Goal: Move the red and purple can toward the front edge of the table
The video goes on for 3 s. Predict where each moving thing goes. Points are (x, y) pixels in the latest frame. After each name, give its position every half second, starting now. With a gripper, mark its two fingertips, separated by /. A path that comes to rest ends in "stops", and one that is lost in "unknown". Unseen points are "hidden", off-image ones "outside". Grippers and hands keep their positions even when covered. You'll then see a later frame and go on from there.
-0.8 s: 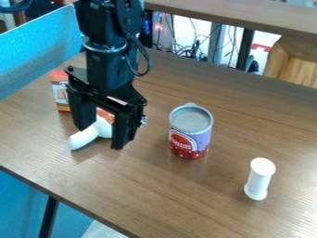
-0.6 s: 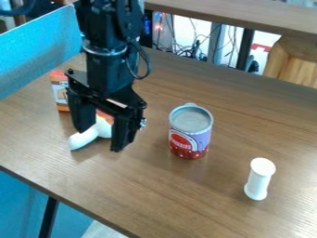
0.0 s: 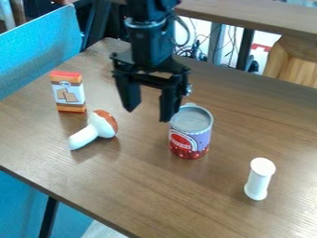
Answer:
red and purple can: (190, 132) (190, 132) (190, 132) (190, 132) (186, 141) (173, 159) (162, 172)
black robot gripper: (130, 111)/(164, 121) (157, 105)/(190, 115) (165, 109)/(197, 119) (161, 117)/(192, 127) (151, 128)/(182, 140) (127, 145)/(160, 160) (106, 141)/(141, 156)

